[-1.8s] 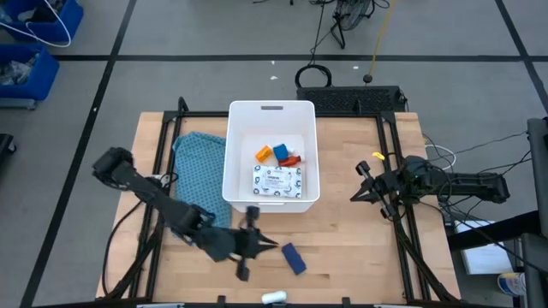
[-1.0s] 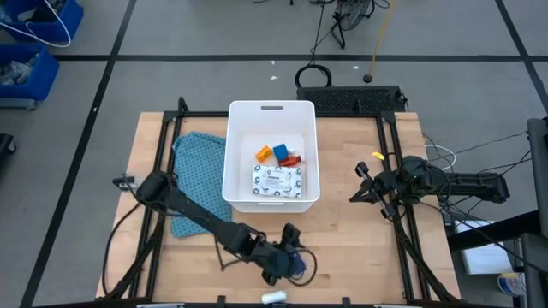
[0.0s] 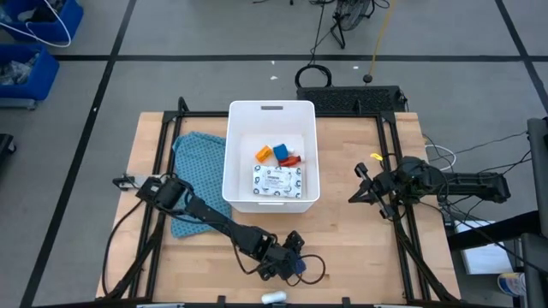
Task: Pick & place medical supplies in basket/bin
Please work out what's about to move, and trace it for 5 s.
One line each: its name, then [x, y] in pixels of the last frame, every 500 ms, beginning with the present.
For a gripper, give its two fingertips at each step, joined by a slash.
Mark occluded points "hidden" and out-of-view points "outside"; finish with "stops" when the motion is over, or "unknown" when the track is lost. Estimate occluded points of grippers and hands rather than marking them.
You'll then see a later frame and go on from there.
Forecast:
navy blue bandage roll: [294, 258] [295, 261] [290, 252] [275, 228] [238, 181] [229, 141] [252, 118] [286, 137] [294, 150] [285, 159] [279, 164]
robot's left gripper: [300, 252]/[286, 265] [297, 255]/[290, 263] [300, 251]/[296, 257] [277, 223]/[274, 230] [240, 177]/[240, 185] [226, 134]/[229, 140] [256, 109]/[259, 115] [296, 130]/[297, 135] [296, 150]/[297, 155] [284, 158]/[285, 162] [278, 163]/[279, 167]

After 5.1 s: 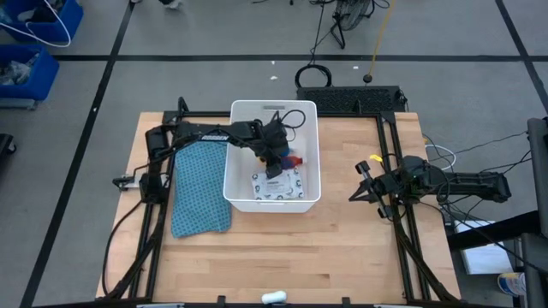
navy blue bandage roll: [279, 164] [280, 165] [280, 165] [280, 165] [280, 165] [281, 165] [283, 165] [285, 165] [289, 165] [296, 167] [294, 166]
white plastic bin: [273, 157] [273, 157] [273, 157] [273, 157] [273, 157] [275, 157] [277, 157] [279, 157] [285, 157] stops
orange pill bottle: [259, 154] [258, 155] [258, 154] [258, 154] [258, 154] [258, 154] [259, 154] [260, 155] [264, 155] [271, 154] [266, 157]
red bottle with white cap: [294, 161] [294, 161] [294, 161] [294, 161] [294, 161] [295, 161] [296, 160] [298, 160] [302, 159] [309, 162] [307, 159]
white patterned wipes pack: [277, 184] [277, 184] [277, 184] [277, 184] [277, 184] [279, 184] [281, 184] [283, 185] [288, 184] [291, 186] [293, 186]
small white gauze roll: [288, 149] [288, 145] [288, 145] [288, 145] [288, 145] [289, 144] [290, 144] [292, 144] [296, 144] [306, 146] [300, 144]
robot's left gripper: [279, 163]/[280, 167] [280, 150]/[283, 164] [264, 130]/[266, 144] [237, 129]/[237, 129] [226, 134]/[226, 134] [220, 129]/[221, 129] [203, 136]/[203, 136] [224, 142]/[224, 142] [236, 144]/[236, 144] [245, 140]/[245, 140] [245, 147]/[245, 147]
robot's right gripper: [350, 200]/[350, 200] [350, 200]/[350, 200] [350, 200]/[350, 200] [348, 197]/[348, 197] [338, 174]/[338, 174] [335, 172]/[335, 172] [335, 172]/[335, 172] [335, 170]/[335, 170] [330, 175]/[330, 175] [328, 184]/[328, 184] [328, 176]/[328, 176]

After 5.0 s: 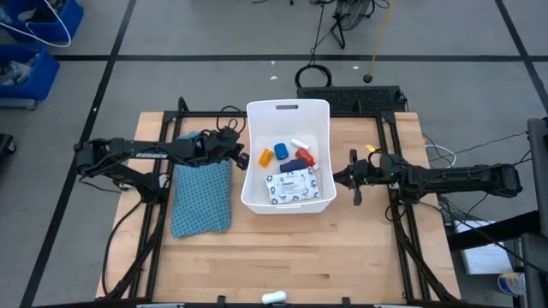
robot's left gripper: [245, 147]/[245, 147] [232, 141]/[232, 141] [223, 135]/[223, 135] [231, 157]/[231, 157] [231, 169]/[231, 169] [213, 168]/[213, 168] [213, 176]/[213, 176] [216, 185]/[216, 185] stops
robot's right gripper: [328, 176]/[328, 176] [329, 173]/[329, 173] [333, 169]/[333, 169] [348, 174]/[348, 174] [351, 178]/[351, 178] [350, 179]/[350, 179] [353, 183]/[353, 183] [350, 184]/[350, 184] stops

